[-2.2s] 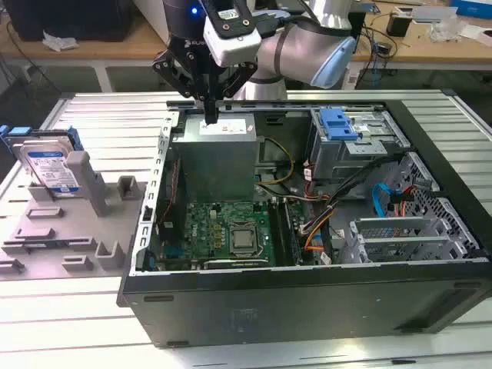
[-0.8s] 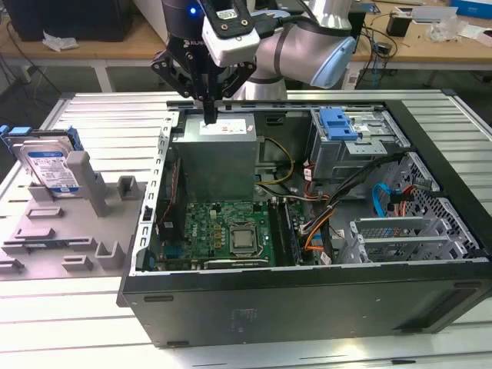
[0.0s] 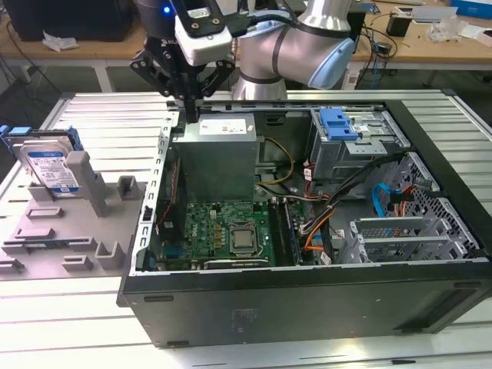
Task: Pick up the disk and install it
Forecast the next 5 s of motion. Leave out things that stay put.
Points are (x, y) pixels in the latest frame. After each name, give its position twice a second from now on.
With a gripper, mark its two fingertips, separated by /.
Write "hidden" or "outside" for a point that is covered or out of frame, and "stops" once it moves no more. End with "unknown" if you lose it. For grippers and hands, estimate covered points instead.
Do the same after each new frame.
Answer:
gripper: (196, 120)/(195, 120) (180, 117)/(179, 117) (158, 112)/(158, 112) (147, 110)/(147, 110) (132, 109)/(132, 109) (115, 108)/(115, 108) (103, 107)/(103, 107) (91, 106)/(90, 106) (71, 101)/(71, 101) (47, 97)/(46, 97) (25, 98)/(24, 98)

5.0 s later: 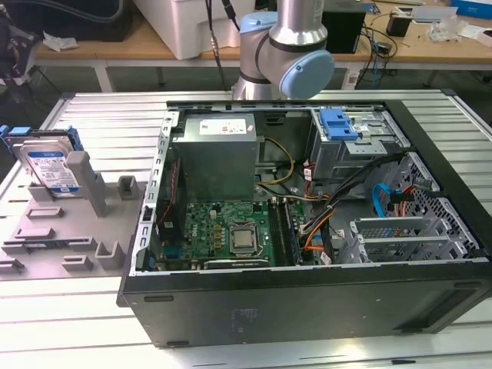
gripper: (25, 98)/(24, 98) (13, 98)/(12, 98) (12, 98)/(12, 98) (12, 98)/(12, 98) (12, 98)/(12, 98) (12, 98)/(12, 98) (12, 98)/(12, 98) (12, 98)/(12, 98) (12, 98)/(12, 98) (10, 98)/(10, 98) (6, 98)/(6, 98)

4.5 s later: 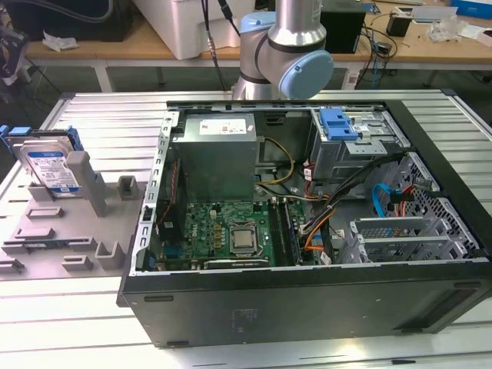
gripper: (10, 98)/(10, 98) (6, 98)/(6, 98) (6, 98)/(6, 98) (6, 98)/(6, 98) (6, 98)/(6, 98) (10, 99)/(2, 99) (16, 98)/outside (26, 95)/outside (26, 95)/outside (27, 94)/outside (27, 95)/outside

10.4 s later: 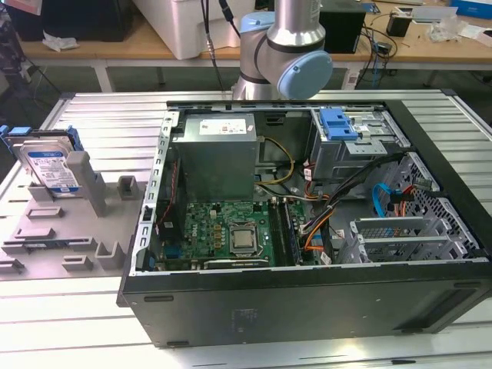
gripper: (19, 97)/outside (19, 97)/outside (19, 97)/outside (20, 100)/(1, 123) (19, 104)/outside (20, 106)/(1, 128) (19, 107)/(1, 129) (20, 110)/(1, 132) (22, 115)/(4, 138) (22, 119)/(4, 141) (23, 121)/(6, 143)

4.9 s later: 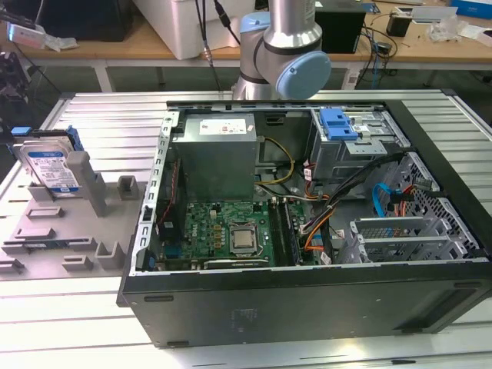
gripper: (23, 120)/(6, 142) (24, 122)/(8, 144) (25, 124)/(9, 147) (26, 128)/(11, 150) (27, 130)/(12, 153) (29, 133)/(14, 156) (30, 136)/(16, 158) (31, 138)/(17, 161) stops

